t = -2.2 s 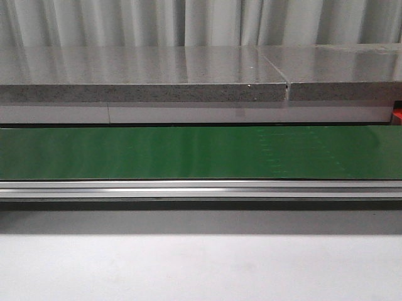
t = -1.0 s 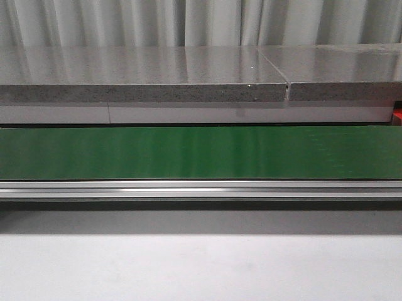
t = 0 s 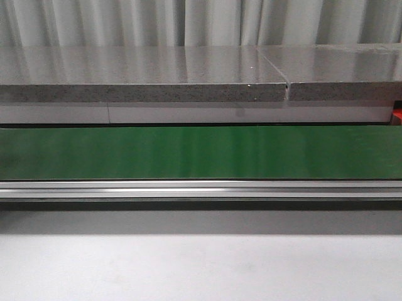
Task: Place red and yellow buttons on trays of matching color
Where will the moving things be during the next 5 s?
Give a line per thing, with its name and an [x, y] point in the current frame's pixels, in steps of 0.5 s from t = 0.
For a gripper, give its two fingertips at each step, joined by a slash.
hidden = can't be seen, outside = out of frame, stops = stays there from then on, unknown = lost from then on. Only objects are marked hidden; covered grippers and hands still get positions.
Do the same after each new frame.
red mushroom push button: hidden hidden hidden [5, 128] [23, 128] [43, 127] [65, 127] [90, 127] [115, 127] [141, 127] [166, 127]

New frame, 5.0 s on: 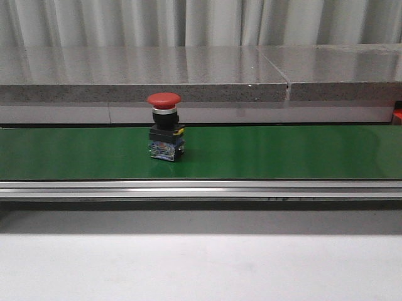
red mushroom push button: [166, 127] [189, 127] [213, 127] [237, 126] [262, 126] [288, 126] [314, 126] [339, 126] [363, 125] [387, 125] [401, 125]
yellow mushroom push button: hidden hidden hidden hidden hidden hidden hidden [8, 132] [29, 132] [53, 131] [78, 131]

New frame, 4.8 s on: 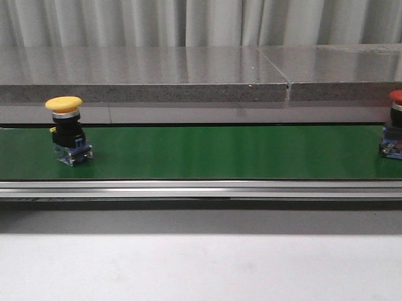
yellow mushroom push button: [68, 131] [94, 130] [117, 130] [142, 130] [167, 130] [191, 130] [215, 130] [240, 130] [266, 130] [294, 129] [320, 131]
robot's right gripper: outside outside outside outside outside outside outside outside outside outside [346, 116]/[389, 119]

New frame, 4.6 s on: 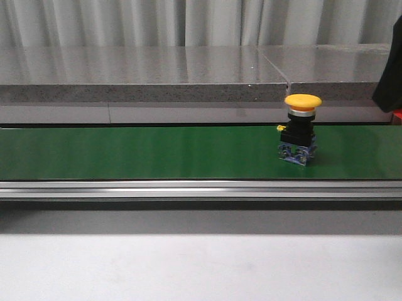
yellow mushroom push button: [300, 129] [326, 131] [352, 133] [372, 110] hidden hidden hidden hidden hidden hidden hidden
robot's right gripper: [389, 99]/outside [331, 112]/[372, 114] [321, 120]/[342, 121] [356, 75]/[379, 79] outside outside outside outside outside outside outside

